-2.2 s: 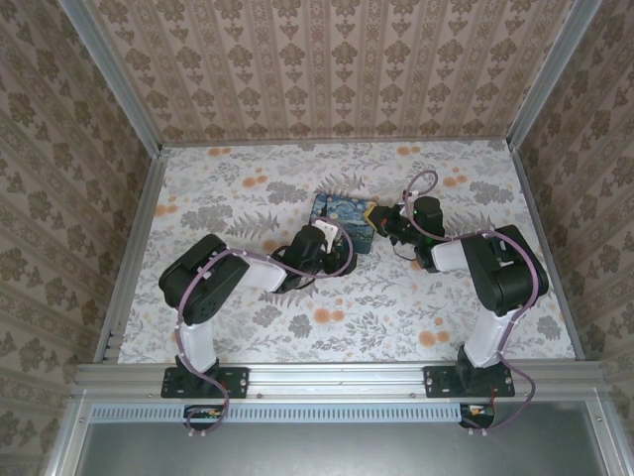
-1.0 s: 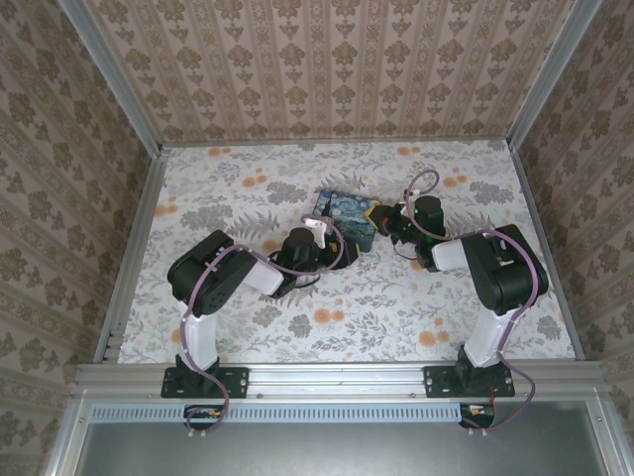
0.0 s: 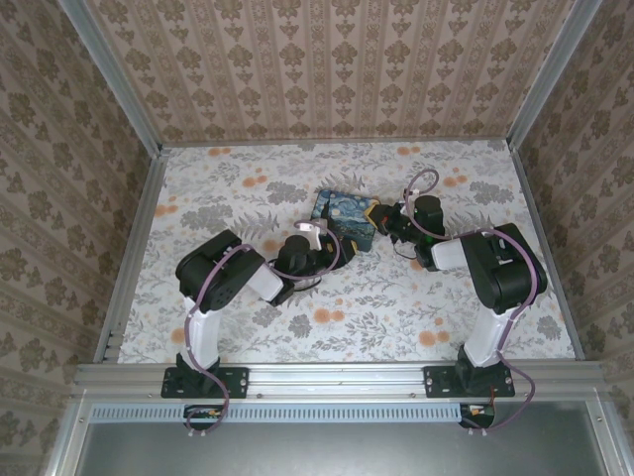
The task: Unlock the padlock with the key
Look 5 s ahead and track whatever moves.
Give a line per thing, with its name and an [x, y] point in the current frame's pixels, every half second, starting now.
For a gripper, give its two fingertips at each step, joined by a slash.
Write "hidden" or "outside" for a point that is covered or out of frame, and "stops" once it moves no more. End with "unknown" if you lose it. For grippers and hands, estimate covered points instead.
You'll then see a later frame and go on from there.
robot's left gripper: [344, 247]/[355, 245] [344, 246]/[354, 245] [343, 246]/[351, 245] [344, 245]/[349, 244] [345, 244]/[346, 244] [341, 243]/[342, 242] [346, 239]/[347, 238] stops
robot's right gripper: [366, 212]/[366, 212] [366, 212]/[366, 212] [365, 212]/[366, 212] [365, 211]/[366, 212] [366, 211]/[366, 211] [362, 225]/[362, 225] [362, 259]/[362, 260] [360, 258]/[361, 259] [358, 247]/[358, 247] [357, 243]/[357, 243] [356, 240]/[357, 240]

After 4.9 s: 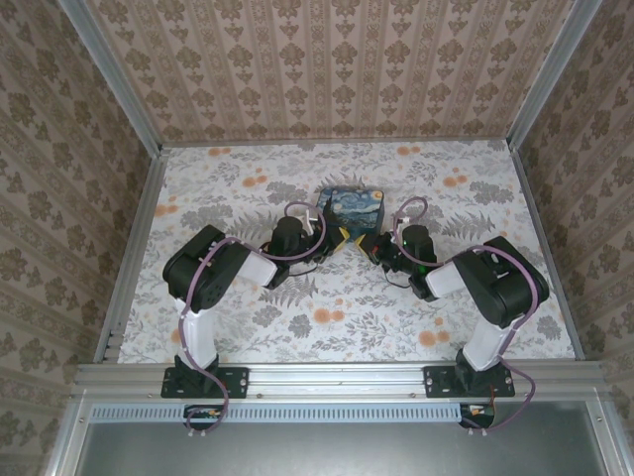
blue Starry Night tin box: [350, 213] [349, 210] [347, 207] [346, 207] [346, 206] [345, 205] [346, 204] stops
small blue padlock with key: [350, 238] [349, 235] [349, 232] [349, 232] [349, 231] [348, 229] stops
robot's left gripper: [347, 237]/[348, 236] [346, 233]/[347, 232] [346, 230]/[346, 229] [343, 228]/[344, 227] [345, 229]/[345, 228] [345, 228]/[346, 226] [345, 223]/[346, 221] stops
robot's right gripper: [357, 241]/[357, 241] [355, 235]/[356, 236] [354, 231]/[354, 231] [351, 229]/[351, 229] [353, 229]/[353, 229] [352, 227]/[353, 228] [353, 225]/[354, 225] stops

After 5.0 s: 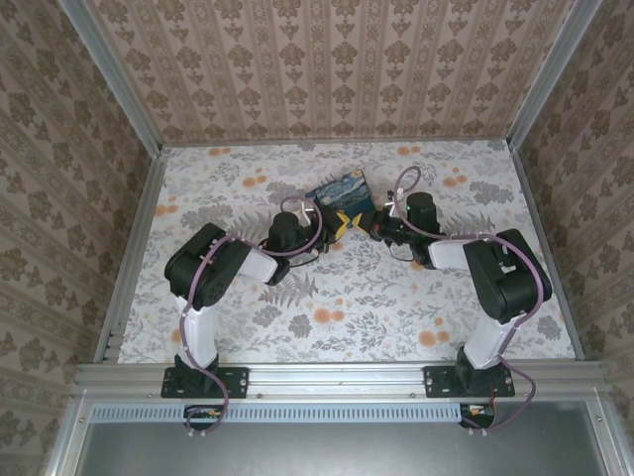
blue Starry Night tin box: [342, 200] [336, 204] [335, 204] [341, 215] [343, 221] stops
small blue padlock with key: [350, 224] [344, 227] [343, 228] [346, 240] [344, 249] stops
robot's left gripper: [349, 223]/[349, 222] [343, 227]/[344, 226] [341, 227]/[341, 226] [345, 239]/[346, 238] [341, 248]/[342, 247] stops
robot's right gripper: [352, 221]/[353, 222] [347, 225]/[347, 225] [344, 223]/[346, 231] [355, 230]/[360, 244] [362, 230]/[371, 240] [363, 238]/[380, 239] [360, 238]/[391, 232] [392, 216]/[428, 218] [393, 221]/[428, 222] [354, 249]/[377, 241] [350, 265]/[361, 259]

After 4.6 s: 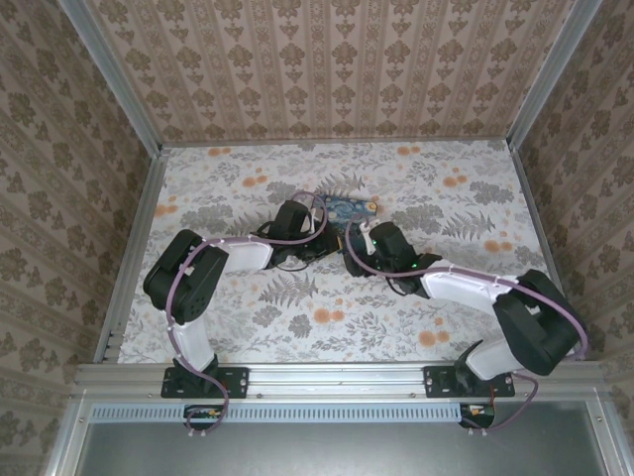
robot's left gripper: [339, 248]/[340, 247] [341, 248]/[342, 247] [342, 247]/[343, 246] [342, 246]/[343, 245] [340, 248]/[345, 245] [334, 247]/[347, 240] [310, 231]/[335, 227] [268, 207]/[299, 202] [244, 196]/[277, 190] [250, 204]/[282, 199] [265, 208]/[296, 204]
robot's right gripper: [349, 256]/[370, 248] [349, 265]/[360, 259] [343, 257]/[355, 250] [345, 253]/[346, 253] [341, 251]/[361, 245] [346, 248]/[371, 244] [371, 236]/[402, 239] [374, 233]/[403, 240] [358, 246]/[382, 255] [339, 241]/[363, 251] [340, 235]/[362, 242]

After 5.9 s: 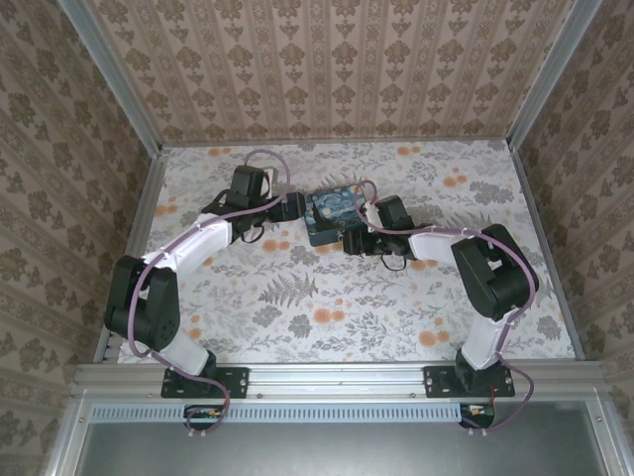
robot's left gripper: [271, 208]/[301, 204] [269, 207]/[298, 201] [271, 207]/[299, 201] [281, 208]/[311, 204] [286, 207]/[316, 204] [292, 211]/[324, 212] [291, 220]/[323, 223] stops
robot's right gripper: [344, 245]/[359, 244] [342, 248]/[350, 247] [352, 249]/[353, 249] [351, 246]/[363, 247] [359, 247]/[372, 250] [357, 244]/[368, 246] [355, 247]/[364, 249] [352, 247]/[360, 249] [354, 250]/[355, 251] [360, 251]/[360, 252] [354, 245]/[361, 248]

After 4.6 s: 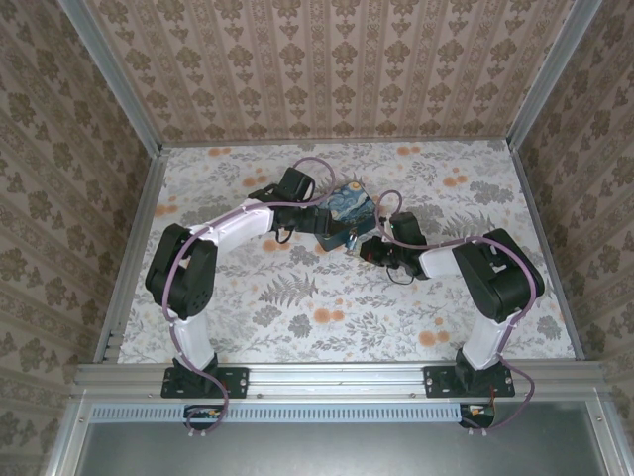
blue Starry Night tin box: [345, 215] [345, 215] [345, 215] [345, 215] [346, 215] [347, 213] [348, 209] [350, 207] [353, 206] stops
small blue padlock with key: [351, 245] [351, 245] [351, 244] [351, 244] [354, 243] [358, 240] [363, 233] [366, 229] [369, 227] stops
robot's left gripper: [292, 221]/[323, 225] [292, 221]/[323, 225] [292, 221]/[323, 224] [291, 221]/[323, 224] [293, 221]/[325, 225] [296, 219]/[327, 225] [298, 217]/[330, 223] [303, 213]/[334, 220] [307, 213]/[338, 221] stops
robot's right gripper: [360, 251]/[360, 251] [353, 245]/[360, 248] [348, 243]/[355, 245] [349, 244]/[350, 245] [357, 243]/[358, 243] [362, 236]/[363, 236] [365, 228]/[365, 229] [369, 222]/[369, 222] [375, 218]/[375, 219] [376, 222]/[376, 222] [378, 216]/[379, 216]

